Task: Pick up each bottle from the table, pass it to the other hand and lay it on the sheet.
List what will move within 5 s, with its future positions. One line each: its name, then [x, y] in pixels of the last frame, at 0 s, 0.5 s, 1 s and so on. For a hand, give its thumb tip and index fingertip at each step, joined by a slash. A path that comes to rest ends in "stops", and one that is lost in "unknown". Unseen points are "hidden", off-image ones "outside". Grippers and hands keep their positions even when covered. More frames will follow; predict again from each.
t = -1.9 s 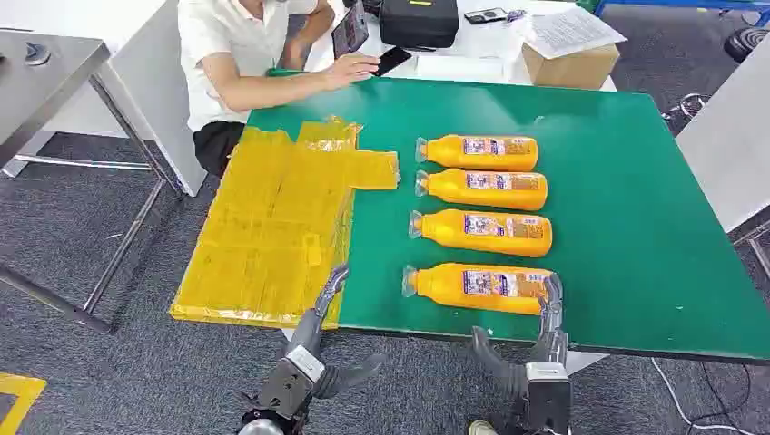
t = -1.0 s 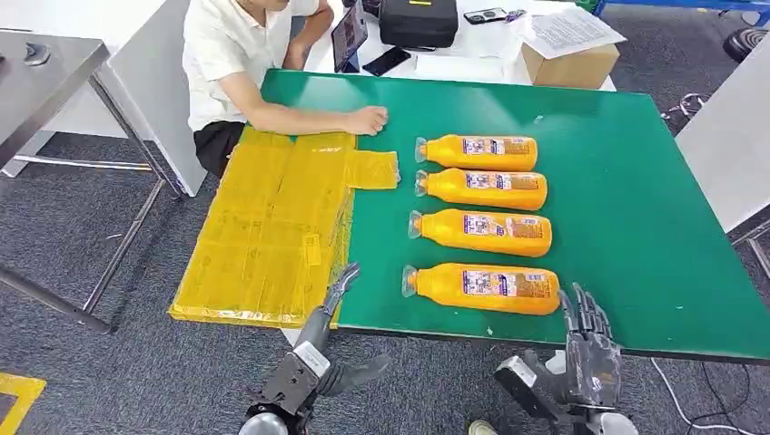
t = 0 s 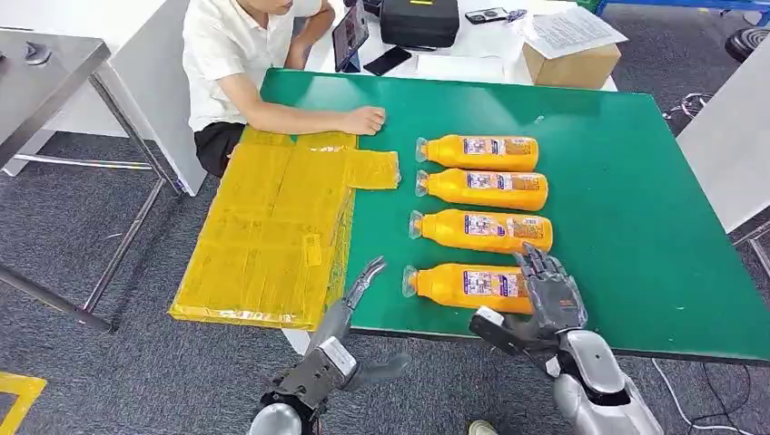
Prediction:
orange detergent bottle: [485, 288] [485, 288] [504, 290] [498, 297] [464, 289] [430, 282] [398, 277] [370, 274] [342, 271] [323, 269] [307, 269]
left robot hand: [407, 358]/[384, 257] [408, 358]/[384, 258] [410, 356]/[386, 257] [414, 358]/[389, 257] [391, 345]/[369, 252] [368, 332]/[350, 247] [355, 322]/[338, 241] [359, 316]/[337, 233] [362, 310]/[336, 225] [363, 305]/[333, 221] [358, 302]/[324, 226]
right robot hand: [496, 320]/[517, 254] [505, 320]/[519, 258] [537, 322]/[544, 272] [534, 332]/[533, 281] [496, 329]/[499, 272] [457, 326]/[465, 263] [426, 323]/[433, 256] [405, 320]/[401, 254] [385, 316]/[370, 251] [371, 314]/[351, 249] [357, 316]/[336, 250]

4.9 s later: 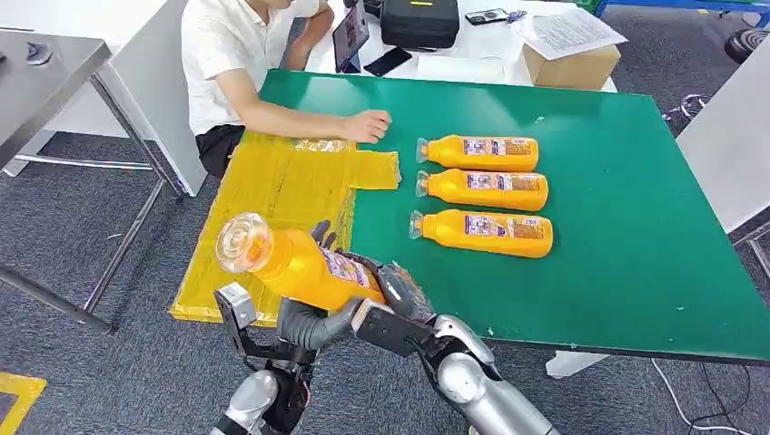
orange detergent bottle: [308, 269] [301, 270] [282, 263] [283, 258] [327, 257] [322, 251] [326, 255] [326, 258] [323, 242] [317, 197] [311, 153]
orange detergent bottle: [484, 232] [484, 232] [484, 232] [484, 232] [484, 232] [484, 232] [487, 239] [495, 255] [498, 267] [496, 271] [494, 274]
left robot hand: [360, 302]/[326, 221] [351, 303]/[316, 246] [331, 291]/[294, 242] [318, 282]/[285, 238] [321, 280]/[315, 233] [313, 277]/[318, 222] [320, 282]/[323, 211] [345, 275]/[327, 196] [371, 283]/[342, 196] [395, 314]/[371, 218] [419, 344]/[401, 240]
right robot hand: [360, 315]/[340, 251] [344, 320]/[320, 248] [371, 350]/[378, 273] [403, 370]/[432, 288] [434, 354]/[452, 267] [434, 344]/[453, 258] [422, 339]/[455, 259] [408, 343]/[455, 268] [416, 343]/[467, 274] [456, 339]/[497, 275] [497, 335]/[527, 275]
human hand on the right: [383, 112]/[391, 119] [371, 153]/[379, 160] [371, 155]/[380, 164] [373, 157]/[382, 167] [384, 154]/[392, 163] [392, 147]/[400, 155] [397, 165]/[402, 175] [423, 216]/[422, 232] [427, 230]/[421, 249] [400, 188]/[390, 207] [372, 146]/[360, 165]
human hand on the left: [303, 58]/[296, 70] outside outside [211, 120]/[212, 139] [218, 134]/[217, 153] [221, 136]/[220, 156] [221, 135]/[219, 155] [219, 131]/[217, 151] [218, 130]/[216, 150] [218, 135]/[218, 152] [219, 139]/[220, 154]

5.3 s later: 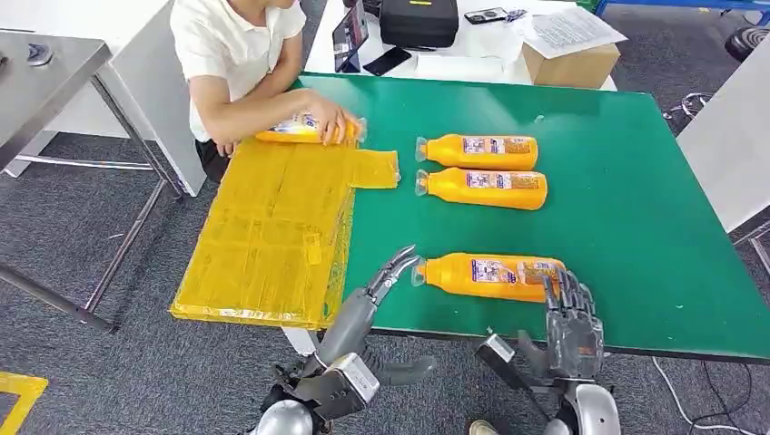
orange detergent bottle: [493, 276] [493, 276] [493, 272] [492, 262] [482, 266] [452, 270] [410, 273] [370, 274] [340, 267] [320, 263] [315, 249]
orange detergent bottle: [484, 189] [484, 189] [484, 189] [484, 189] [484, 189] [484, 189] [485, 189] [489, 205] [502, 265] [502, 274] [502, 274]
left robot hand: [433, 363]/[419, 254] [439, 360]/[427, 251] [443, 361]/[432, 251] [440, 358]/[425, 249] [404, 323]/[366, 229] [390, 309]/[344, 228] [390, 310]/[348, 240] [389, 307]/[350, 249] [380, 291]/[340, 246] [361, 285]/[323, 241] [348, 274]/[305, 229]
right robot hand: [521, 333]/[545, 275] [519, 307]/[544, 249] [513, 300]/[533, 245] [517, 297]/[527, 247] [500, 311]/[511, 260] [469, 317]/[480, 266] [428, 319]/[440, 266] [390, 321]/[401, 265] [364, 322]/[372, 261] [347, 324]/[357, 260] [340, 340]/[361, 261]
human hand on the right: [356, 121]/[342, 139] [362, 131]/[366, 150] [365, 177]/[369, 185] [364, 179]/[369, 186] [363, 179]/[368, 186] [380, 178]/[384, 188] [409, 177]/[411, 191] [434, 191]/[434, 207] [443, 234]/[437, 248] [434, 179]/[439, 187] [421, 165]/[426, 172]

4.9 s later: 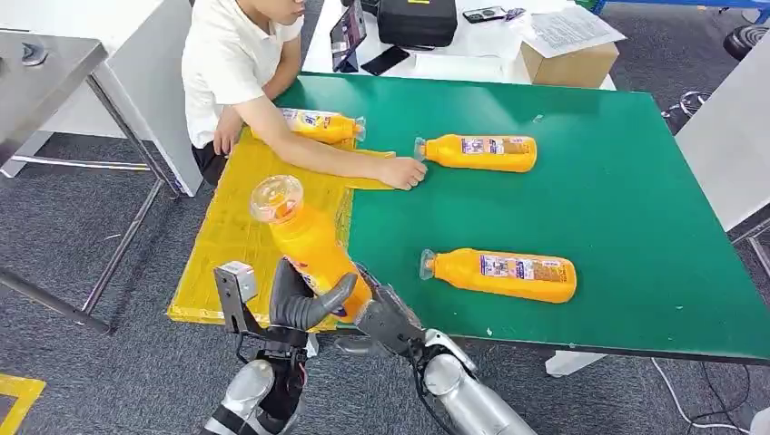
orange detergent bottle: [313, 252] [326, 235] [285, 229] [271, 238] [278, 250] [277, 251] [277, 251] [277, 251] [269, 219] [289, 168] [293, 159]
left robot hand: [354, 276]/[306, 233] [326, 262]/[302, 210] [283, 256]/[278, 201] [265, 263]/[272, 210] [272, 278]/[289, 214] [290, 282]/[301, 213] [319, 285]/[283, 210] [319, 299]/[247, 222] [307, 300]/[231, 224] [304, 298]/[227, 222] [376, 289]/[317, 202]
right robot hand: [337, 342]/[355, 264] [355, 328]/[384, 249] [374, 306]/[418, 231] [375, 298]/[428, 222] [375, 294]/[431, 217] [378, 299]/[432, 221] [393, 307]/[445, 233] [413, 293]/[452, 240] [443, 288]/[450, 238] [458, 276]/[476, 225] [507, 287]/[542, 229]
human hand on the right: [421, 165]/[426, 172] [421, 165]/[427, 172] [421, 165]/[427, 172] [421, 165]/[426, 172] [421, 165]/[426, 172] [421, 165]/[426, 172] [405, 161]/[410, 172] [337, 210]/[334, 231] [295, 211]/[290, 234] [319, 167]/[301, 179] [337, 163]/[327, 182]

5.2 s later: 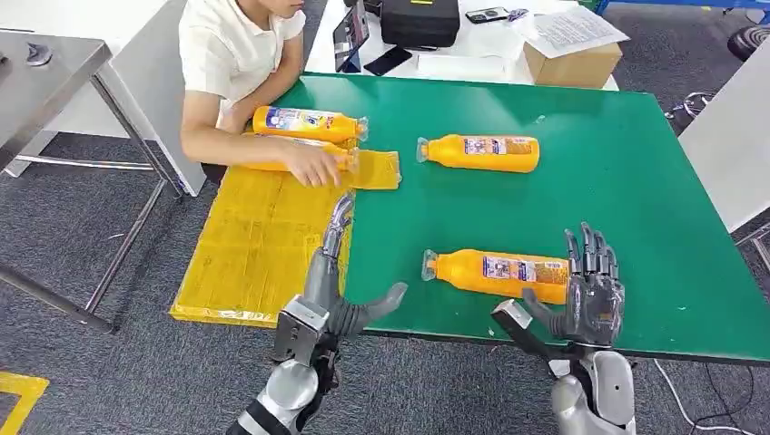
orange detergent bottle: [502, 274] [502, 265] [502, 256] [501, 253] [499, 252] [492, 256] [486, 251] [490, 246] [380, 273] [363, 273] [352, 266]
left robot hand: [404, 285]/[353, 193] [417, 288]/[367, 195] [430, 291]/[381, 196] [433, 294]/[387, 199] [436, 297]/[392, 200] [425, 299]/[379, 205] [373, 302]/[320, 231] [357, 305]/[308, 243] [396, 309]/[350, 246] [390, 288]/[357, 228] [376, 279]/[347, 231]
right robot hand: [527, 291]/[568, 231] [517, 287]/[543, 227] [508, 282]/[517, 224] [520, 279]/[526, 225] [529, 278]/[532, 230] [522, 289]/[525, 239] [505, 297]/[522, 248] [500, 294]/[524, 245] [409, 320]/[422, 260] [387, 323]/[403, 263] [381, 327]/[396, 262]
human hand on the right: [344, 161]/[338, 183] [339, 188]/[338, 204] [333, 215]/[338, 225] [333, 215]/[338, 225] [333, 215]/[338, 225] [333, 215]/[338, 225] [339, 207]/[344, 217] [383, 172]/[386, 182] [458, 141]/[455, 156] [451, 142]/[442, 165] [454, 144]/[442, 165]

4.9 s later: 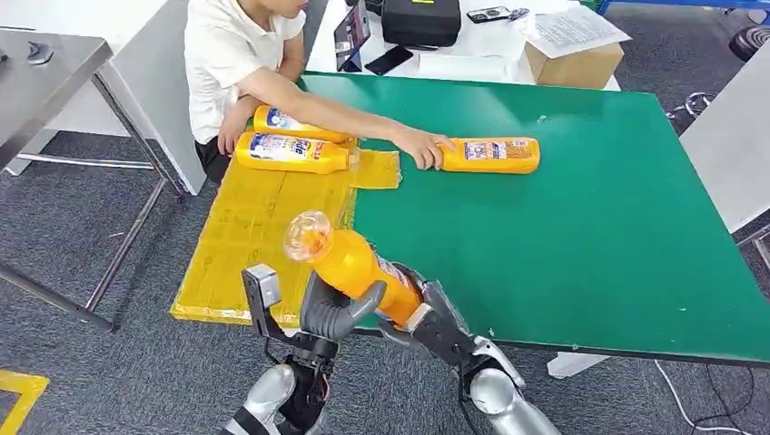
orange detergent bottle: [359, 270] [327, 250] [354, 245] [338, 252] [322, 249] [344, 268] [341, 271] [336, 272] [325, 269] [316, 264] [299, 200]
orange detergent bottle: [481, 155] [481, 155] [480, 154] [480, 154] [480, 154] [479, 154] [497, 200] [494, 273] [486, 278] stops
left robot hand: [383, 284]/[349, 233] [351, 260]/[339, 222] [343, 279]/[357, 214] [340, 279]/[349, 225] [332, 288]/[344, 224] [360, 300]/[375, 234] [399, 286]/[400, 197] [421, 293]/[411, 197] [412, 317]/[364, 205] [412, 325]/[354, 206] [417, 324]/[358, 202]
right robot hand: [383, 323]/[397, 264] [373, 341]/[391, 251] [547, 240]/[699, 179] [669, 276]/[765, 263] [635, 276]/[746, 199] [603, 270]/[695, 192] [586, 279]/[676, 202] [575, 293]/[660, 221] [544, 319]/[599, 261] [548, 323]/[585, 265] [531, 314]/[557, 253]
human hand on the right: [454, 144]/[442, 165] [454, 144]/[443, 165] [451, 144]/[442, 161] [450, 143]/[442, 161] [449, 141]/[442, 160] [444, 139]/[434, 157] [453, 188]/[444, 209] [443, 248]/[430, 267] [432, 255]/[422, 274] [393, 259]/[388, 280] [359, 201]/[354, 219]

